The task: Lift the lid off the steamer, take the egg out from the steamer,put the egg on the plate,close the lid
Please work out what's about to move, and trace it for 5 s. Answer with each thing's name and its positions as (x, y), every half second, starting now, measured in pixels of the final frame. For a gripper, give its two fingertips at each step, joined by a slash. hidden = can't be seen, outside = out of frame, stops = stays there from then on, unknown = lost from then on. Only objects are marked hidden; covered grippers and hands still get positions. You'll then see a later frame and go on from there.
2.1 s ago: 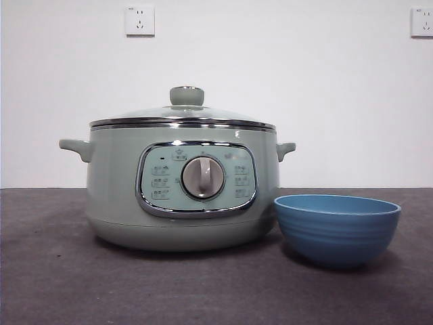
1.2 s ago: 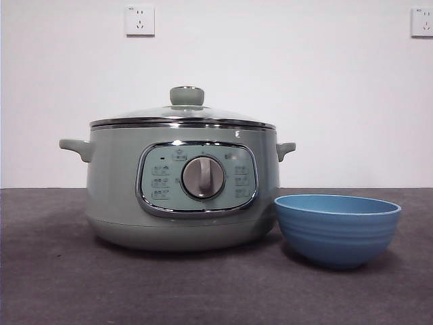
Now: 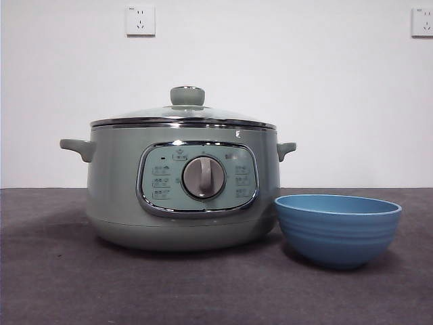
glass steamer lid with green knob: (183, 114) (183, 114) (183, 114) (183, 114) (181, 107) (141, 4) hidden hidden hidden hidden hidden
left gripper: outside outside (174, 101)/(214, 87) (175, 105)/(206, 103) (170, 96)/(203, 93) outside outside outside outside outside outside
right gripper: outside outside outside outside outside outside (211, 24)/(263, 69) (164, 107)/(212, 128) (157, 184)/(189, 190) (161, 176)/(188, 180) outside

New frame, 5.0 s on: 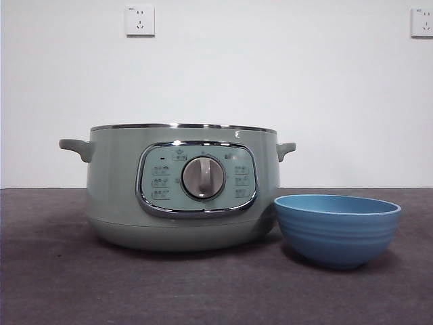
glass steamer lid with green knob: hidden hidden hidden hidden (108, 3) (157, 67) (172, 97) (178, 107) (181, 110) stops
brown egg: hidden (333, 103) (325, 195) hidden hidden hidden hidden hidden hidden hidden hidden
left gripper: outside outside outside outside outside (157, 65)/(194, 63) (162, 81)/(198, 81) (169, 95)/(203, 95) (171, 99)/(205, 98) (173, 105)/(207, 104) (170, 105)/(207, 101)
right gripper: outside (316, 108)/(356, 104) (308, 211)/(345, 208) (306, 216)/(345, 217) (298, 77)/(348, 94) outside outside outside outside outside outside

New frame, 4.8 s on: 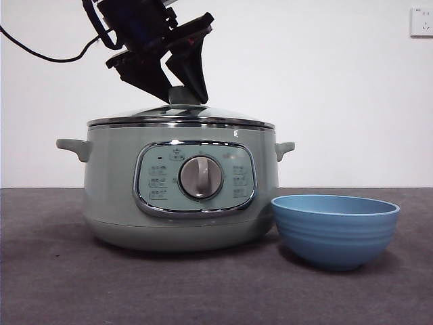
left gripper: (171, 105)/(205, 104) (167, 105)/(209, 96) (151, 55)/(194, 38) outside outside outside outside outside outside outside outside

